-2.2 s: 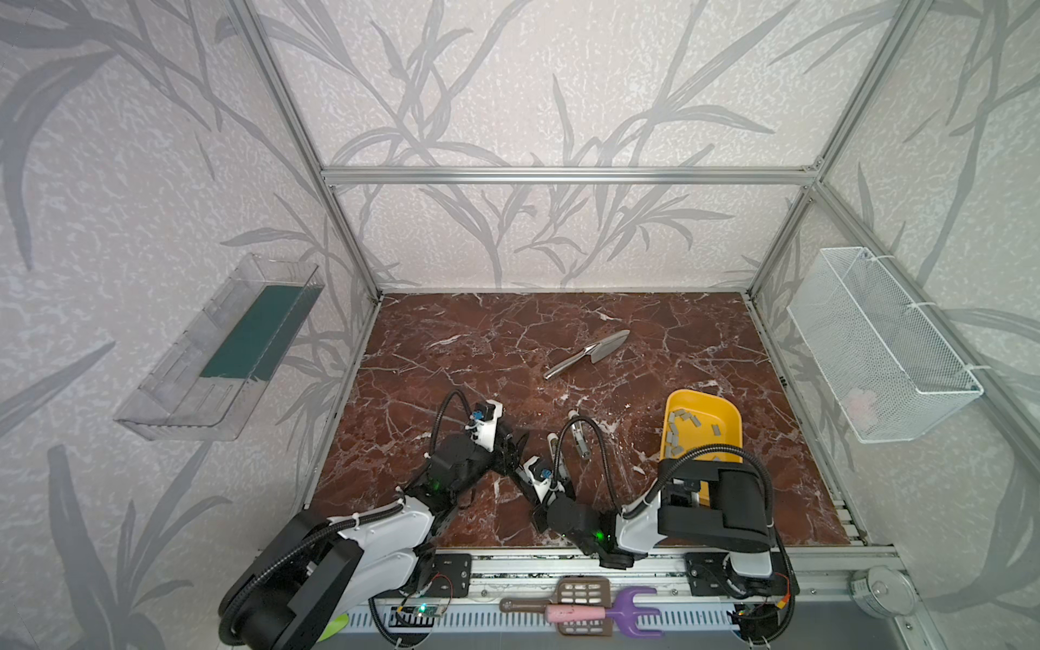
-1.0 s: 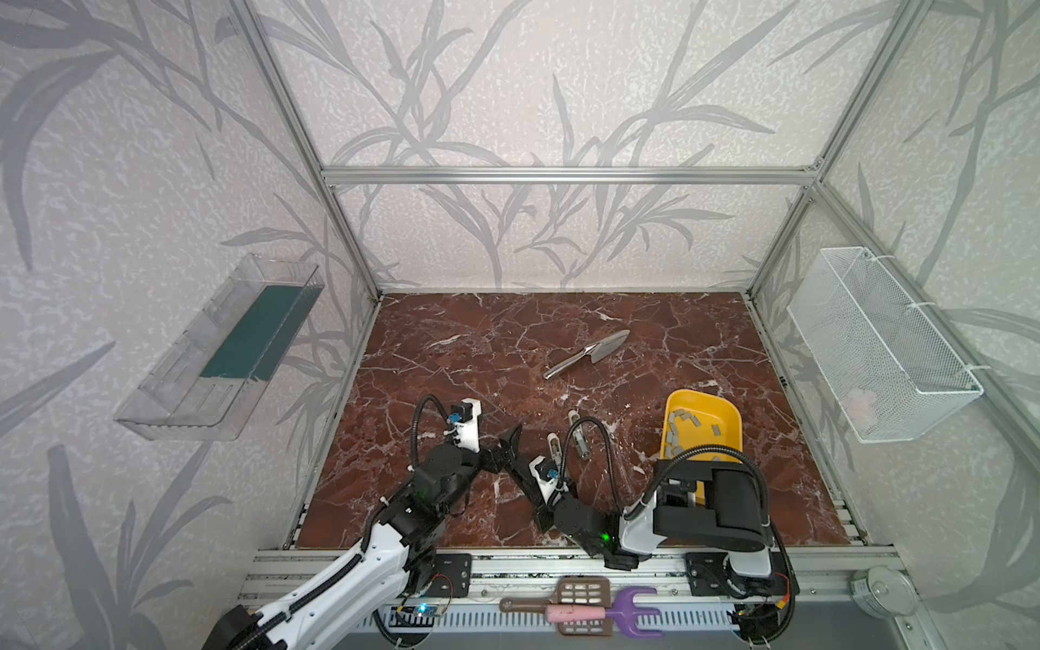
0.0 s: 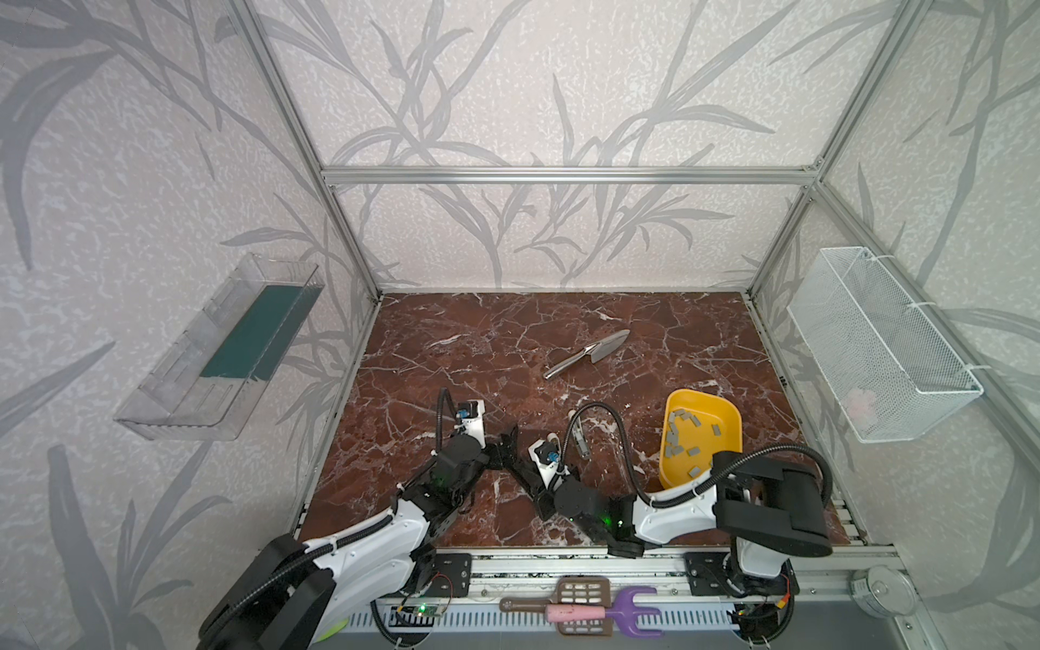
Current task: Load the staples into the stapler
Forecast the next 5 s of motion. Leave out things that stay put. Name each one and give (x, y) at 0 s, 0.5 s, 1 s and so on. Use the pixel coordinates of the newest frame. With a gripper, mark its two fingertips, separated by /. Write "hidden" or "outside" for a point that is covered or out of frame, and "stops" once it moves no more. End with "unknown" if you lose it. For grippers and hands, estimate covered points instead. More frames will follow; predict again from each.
black stapler: (525, 474) (525, 474) (522, 474) (519, 470) (515, 466) (507, 462) (500, 456) (492, 450) stops
robot's left gripper: (485, 425)/(517, 427) (490, 430)/(521, 432) (494, 430)/(522, 431) (498, 424)/(525, 425) (469, 399)/(501, 392) (461, 403)/(495, 395) (468, 399)/(503, 395) (525, 401)/(555, 408) (534, 403)/(560, 409) (537, 406)/(560, 411) (546, 418)/(560, 422)
robot's right gripper: (522, 472)/(531, 464) (522, 472)/(530, 466) (518, 469)/(526, 464) (517, 470)/(526, 465) (519, 485)/(540, 470) (497, 470)/(509, 462) (510, 482)/(536, 463) (555, 487)/(578, 472) (557, 484)/(573, 474) (558, 480)/(570, 473) (560, 476)/(570, 470)

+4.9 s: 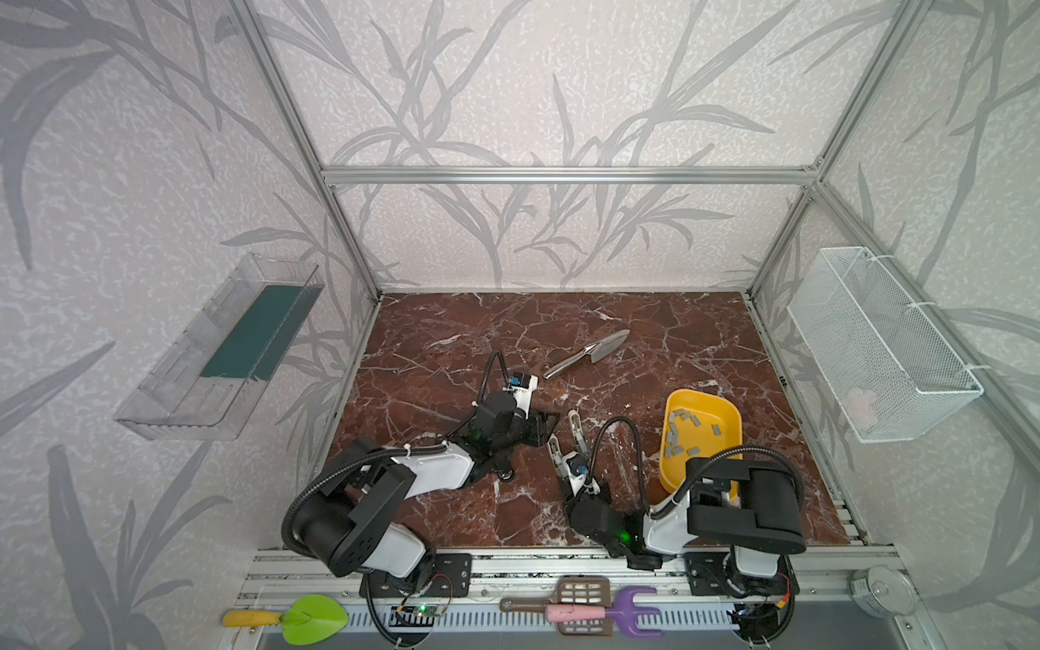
robot's left gripper: (546, 413)/(561, 416) (560, 422)/(568, 425) (566, 435)/(573, 441) (572, 451)/(581, 464) (567, 445)/(573, 450) (568, 445)/(573, 449) (566, 444)/(570, 448) (565, 436)/(571, 440) (557, 420)/(567, 426) (554, 414)/(567, 420) (542, 404)/(553, 405)
robot's right gripper: (559, 478)/(570, 471) (559, 474)/(569, 468) (560, 472)/(569, 467) (560, 471)/(574, 464) (571, 469)/(586, 461) (567, 459)/(576, 454) (564, 458)/(570, 455) (564, 456)/(579, 449) (584, 454)/(609, 444) (578, 456)/(602, 446) (577, 452)/(590, 446)

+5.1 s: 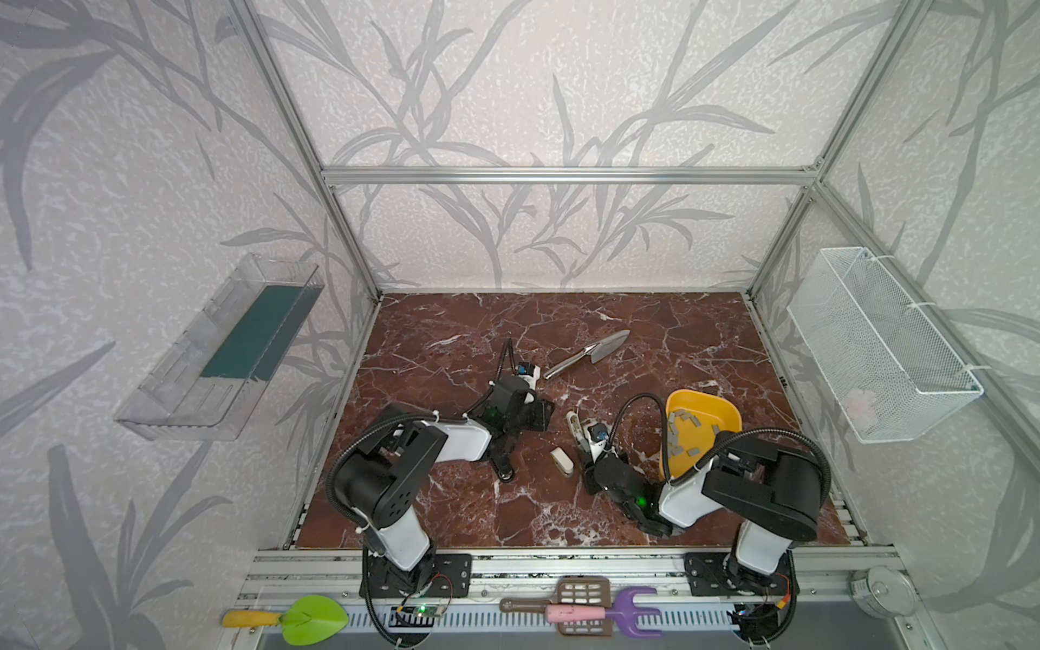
robot's left gripper: (545, 405)/(555, 406) (570, 413)/(580, 416) (571, 423)/(580, 427) (552, 414)/(563, 418) (549, 411)/(560, 415) (547, 411)/(558, 414) (566, 414)/(576, 418) (575, 435)/(584, 441) (568, 427)/(578, 433) (574, 414)/(584, 420) (574, 419)/(584, 424)

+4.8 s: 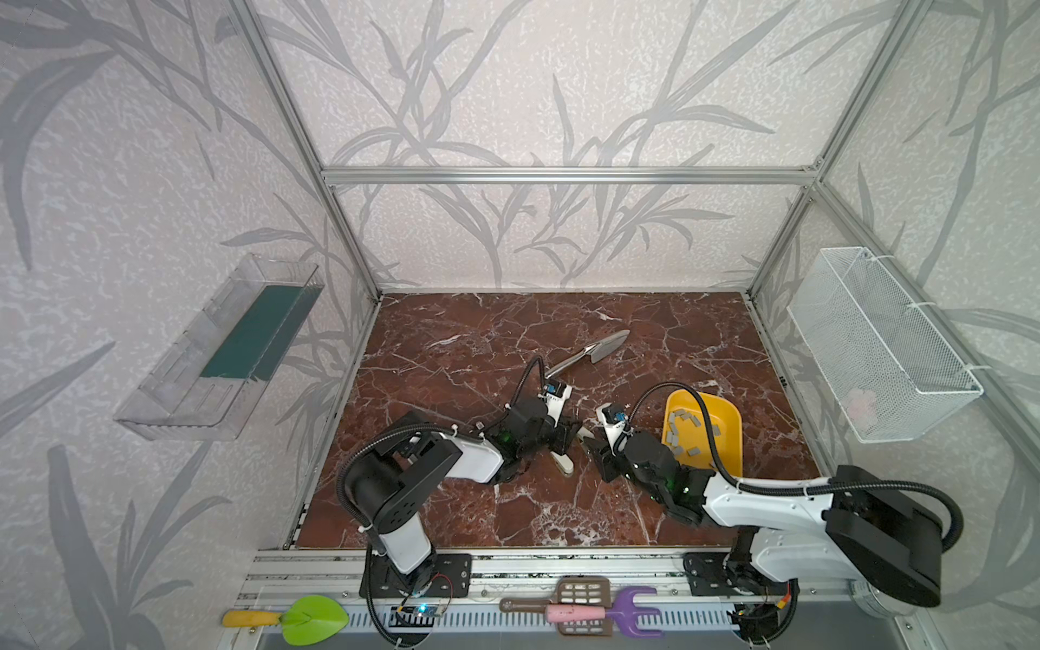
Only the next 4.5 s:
robot's left gripper: (573, 418)/(583, 424) (574, 419)/(584, 425) (574, 422)/(583, 427) (575, 422)/(584, 427) (575, 422)/(584, 427) (574, 421)/(583, 427) (564, 408)/(576, 414) (464, 352)/(507, 350) (406, 393)/(447, 386) (391, 385)/(431, 375)
robot's right gripper: (584, 438)/(597, 430) (581, 439)/(592, 432) (585, 447)/(596, 440) (584, 430)/(592, 426) (583, 435)/(587, 433) (582, 432)/(585, 430) (572, 425)/(597, 417) (670, 359)/(717, 364) (696, 395)/(739, 400) (671, 382)/(710, 380)

